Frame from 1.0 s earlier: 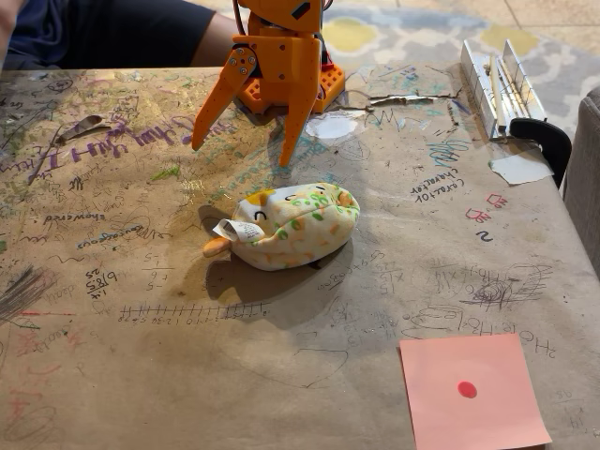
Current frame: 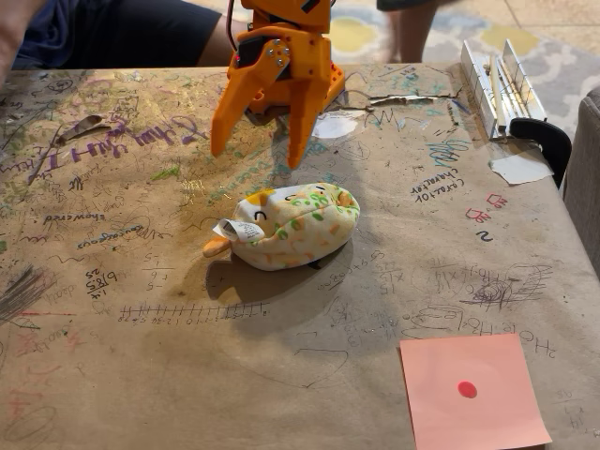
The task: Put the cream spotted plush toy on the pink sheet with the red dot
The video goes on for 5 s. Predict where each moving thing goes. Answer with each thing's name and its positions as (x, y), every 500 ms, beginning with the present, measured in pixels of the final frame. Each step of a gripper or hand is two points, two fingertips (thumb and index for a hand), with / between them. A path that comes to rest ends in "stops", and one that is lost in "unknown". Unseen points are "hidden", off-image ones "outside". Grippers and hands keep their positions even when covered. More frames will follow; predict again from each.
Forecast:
cream spotted plush toy: (291, 226) (291, 226) (291, 226) (291, 226) (291, 227) (292, 229) (293, 232) hidden hidden hidden (362, 290)
orange robot gripper: (216, 156)/(292, 168) (247, 141)/(290, 166) (263, 162)/(277, 150) (267, 164)/(278, 162) (260, 172)/(276, 182) (284, 207)/(281, 198) (303, 234)/(286, 211) outside outside outside (395, 59)/(307, 99)
human hand: outside outside (94, 34)/(114, 45) (152, 64)/(175, 68) (146, 66)/(171, 72) (138, 64)/(167, 71) (132, 62)/(163, 70) (129, 64)/(161, 71) (127, 66)/(158, 72) (124, 67)/(156, 72) (120, 67)/(155, 71)

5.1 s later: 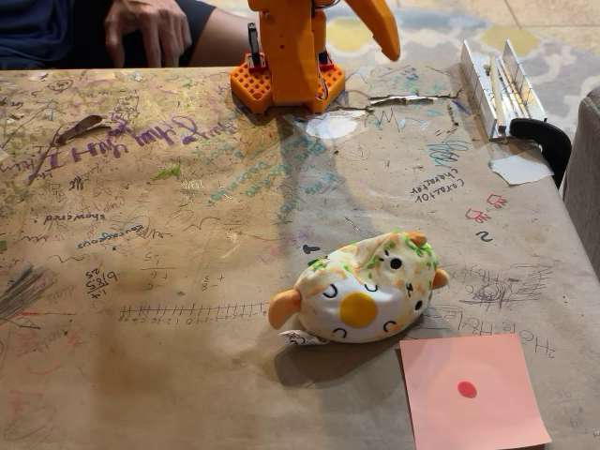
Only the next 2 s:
orange robot gripper: (395, 59)/(307, 99) (342, 101)/(294, 111) (303, 134)/(294, 129) (307, 143)/(301, 137) (307, 150)/(301, 143)
human hand: (119, 67)/(155, 71) (122, 67)/(157, 71) outside (206, 59)/(249, 28) (206, 62)/(247, 34)

